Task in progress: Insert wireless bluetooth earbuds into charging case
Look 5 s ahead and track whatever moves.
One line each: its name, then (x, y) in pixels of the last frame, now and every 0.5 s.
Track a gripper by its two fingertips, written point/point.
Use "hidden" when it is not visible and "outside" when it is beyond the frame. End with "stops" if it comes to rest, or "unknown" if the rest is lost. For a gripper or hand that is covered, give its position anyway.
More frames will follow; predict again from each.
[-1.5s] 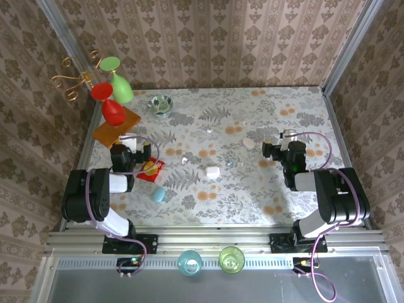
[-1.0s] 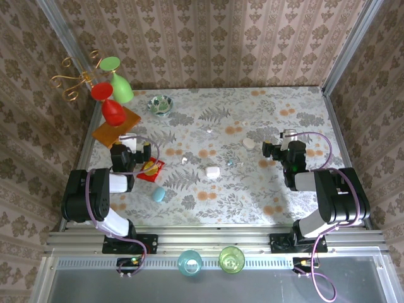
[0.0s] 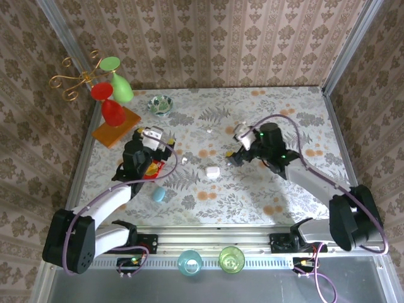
white charging case: (213, 172) (213, 172) (213, 172) (213, 172) (212, 169) (211, 162) (210, 158) (208, 154) (207, 151) stops
robot's left gripper: (146, 129)/(169, 137) (154, 139)/(175, 146) (152, 143)/(173, 149) (152, 143)/(173, 150) (155, 146)/(176, 152) (175, 155)/(188, 153) (198, 155)/(204, 153) (205, 152)/(208, 151) (205, 150)/(208, 149) stops
robot's right gripper: (228, 150)/(243, 131) (214, 177)/(216, 156) (216, 176)/(217, 161) (216, 176)/(216, 166) (216, 175)/(217, 167) (214, 159)/(215, 150) (210, 155)/(211, 147) (209, 157)/(210, 149) (208, 155)/(210, 146) (209, 152)/(211, 143) (208, 152)/(211, 142)

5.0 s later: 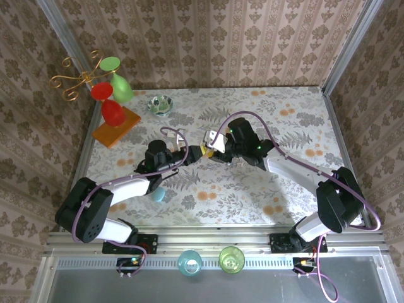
robot's left gripper: (205, 148)/(206, 148) (202, 145)/(203, 146) (204, 146)/(205, 148) (205, 146)/(206, 151) (204, 147)/(206, 154) (207, 149)/(209, 155) (209, 151)/(210, 155) (210, 153)/(211, 157) (210, 156)/(210, 159) (206, 152)/(207, 155) (204, 150)/(205, 154)
robot's right gripper: (209, 152)/(211, 142) (215, 148)/(220, 132) (212, 149)/(212, 141) (212, 149)/(212, 146) (213, 151)/(213, 148) (214, 153)/(214, 150) (214, 154)/(214, 151) (213, 153)/(214, 144) (214, 148)/(216, 135) (228, 137)/(240, 126) (248, 145)/(259, 149)

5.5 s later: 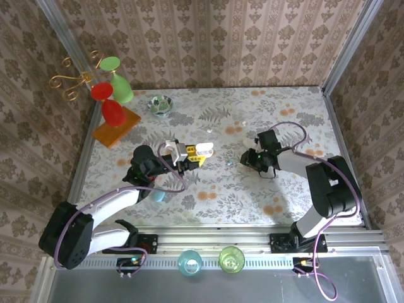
white charging case: (205, 150) (205, 151) (205, 151) (199, 155) (202, 160) (203, 163) (202, 162) (202, 160) (201, 157) (201, 155) (200, 154)
white earbud: (241, 164) (241, 164) (240, 162) (224, 154) (209, 157) (205, 160) hidden hidden hidden (198, 156) (197, 155)
robot's left gripper: (204, 151)/(205, 155) (205, 152)/(206, 156) (204, 153)/(206, 157) (198, 156)/(200, 159) (201, 162)/(202, 166) (202, 164)/(203, 168) (204, 163)/(205, 167) (206, 164)/(207, 167) (205, 159)/(206, 162) (201, 156)/(202, 160) (200, 156)/(201, 159)
robot's right gripper: (242, 160)/(248, 163) (241, 162)/(245, 164) (241, 160)/(244, 161) (229, 152)/(231, 150) (210, 153)/(211, 151) (205, 160)/(206, 158) (203, 162)/(204, 159) (202, 163)/(204, 159) (206, 163)/(212, 149) (213, 145)/(220, 138) (200, 154)/(203, 151)

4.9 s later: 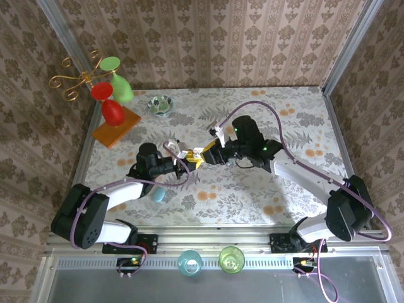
white charging case: (200, 154) (200, 154) (193, 151) (187, 149) (184, 149) stops
white earbud: (198, 155) (197, 155) (190, 152) (184, 150) (181, 151) stops
robot's left gripper: (200, 156)/(201, 159) (200, 155)/(201, 158) (199, 154)/(200, 157) (186, 150)/(188, 153) (183, 150)/(185, 154) stops
robot's right gripper: (201, 154)/(204, 149) (199, 155)/(202, 153) (200, 155)/(205, 149) (207, 140)/(217, 137) (185, 149)/(196, 146) (178, 155)/(188, 150) (182, 159)/(189, 154) (184, 158)/(189, 155) (196, 165)/(200, 162) (226, 183)/(231, 180) (227, 180)/(238, 176)

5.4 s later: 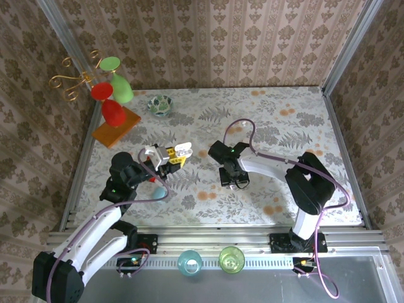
white charging case: (184, 150) (184, 150) (184, 150) (184, 150) (184, 150) (185, 150) (188, 149) (190, 148) (193, 147) stops
white earbud: (181, 153) (181, 153) (181, 153) (181, 153) (181, 153) (182, 152) (185, 151) (187, 150) (189, 150) stops
robot's left gripper: (183, 152)/(185, 156) (183, 152)/(185, 156) (183, 152)/(185, 156) (183, 152)/(185, 156) (183, 152)/(185, 156) (184, 151)/(186, 155) (186, 152)/(188, 155) (190, 149)/(192, 153) (193, 148)/(195, 152) stops
robot's right gripper: (226, 182)/(237, 180) (224, 187)/(234, 186) (226, 183)/(235, 181) (227, 185)/(235, 184) (229, 185)/(234, 184) (225, 176)/(230, 175) (222, 166)/(227, 165) (220, 154)/(225, 152) (209, 141)/(214, 139) (199, 140)/(203, 138) (199, 140)/(203, 138)

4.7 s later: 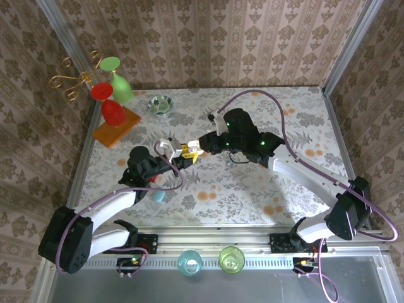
white charging case: (196, 147) (195, 146) (194, 145) (194, 144) (194, 143) (194, 143) (194, 143) (193, 141) (190, 140) stops
white earbud: (193, 149) (192, 148) (191, 147) (192, 146) (192, 145) (192, 146) (192, 145) (190, 144) (187, 142) stops
white earbud: hidden hidden hidden hidden (201, 143) (199, 144) (198, 143) (196, 142) (193, 140) stops
robot's left gripper: (196, 149)/(197, 152) (194, 147)/(196, 150) (194, 146)/(196, 149) (194, 145)/(196, 149) (193, 145)/(195, 148) (194, 146)/(196, 149) (194, 146)/(196, 149) (193, 143)/(195, 146) (189, 141)/(191, 145) stops
robot's right gripper: (199, 140)/(203, 138) (199, 140)/(203, 138) (199, 142)/(203, 140) (196, 142)/(207, 137) (209, 137)/(218, 135) (205, 140)/(214, 139) (203, 139)/(212, 137) (206, 136)/(216, 134) (200, 132)/(209, 130) (193, 135)/(200, 133) (193, 136)/(198, 135)

